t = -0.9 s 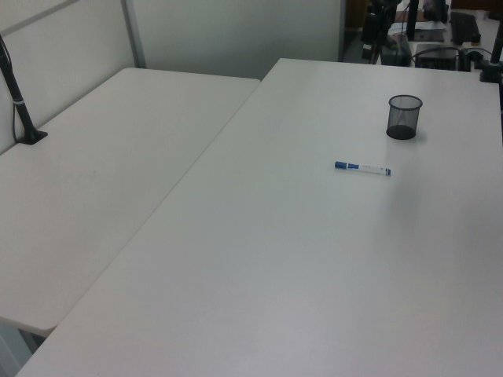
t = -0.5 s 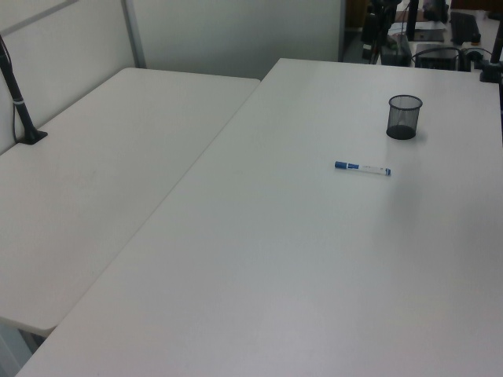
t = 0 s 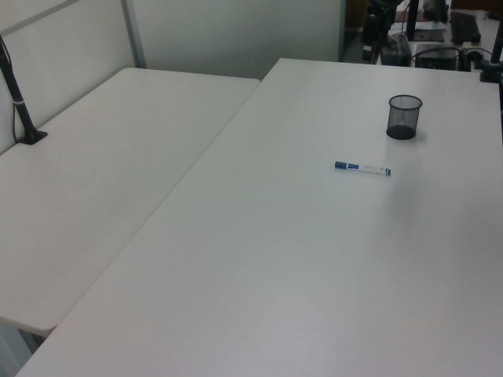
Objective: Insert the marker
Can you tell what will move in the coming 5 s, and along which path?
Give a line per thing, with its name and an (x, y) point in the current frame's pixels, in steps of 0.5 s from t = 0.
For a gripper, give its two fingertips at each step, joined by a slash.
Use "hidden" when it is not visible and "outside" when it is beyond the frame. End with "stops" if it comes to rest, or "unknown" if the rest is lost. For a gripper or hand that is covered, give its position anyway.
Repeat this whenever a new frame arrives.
blue and white marker: (362, 168) (362, 168) (362, 168) (362, 168) (362, 168) (359, 161) (362, 123) (380, 80) (392, 72) (398, 77) (397, 86)
gripper: (380, 47)/(367, 60) (378, 63)/(372, 79) (363, 103)/(357, 120) (356, 140)/(348, 158) (347, 159)/(339, 173) (344, 167)/(341, 170) (340, 116)/(338, 119) (370, 66)/(366, 68) (376, 58)/(372, 60) (388, 62)/(385, 65) (385, 75)/(382, 78)

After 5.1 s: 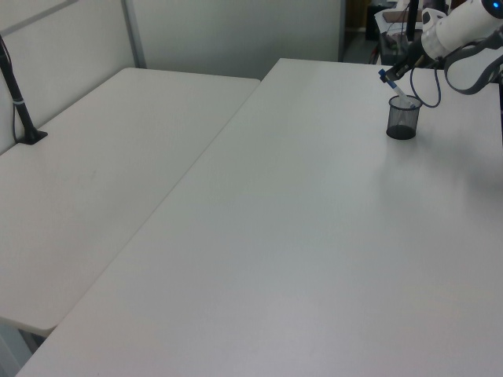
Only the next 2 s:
blue and white marker: (397, 89) (399, 97) (402, 110) stops
gripper: (385, 78)/(383, 81) (387, 85)/(385, 88) (391, 80)/(384, 89) (394, 60)/(377, 72) (390, 35)/(370, 45)

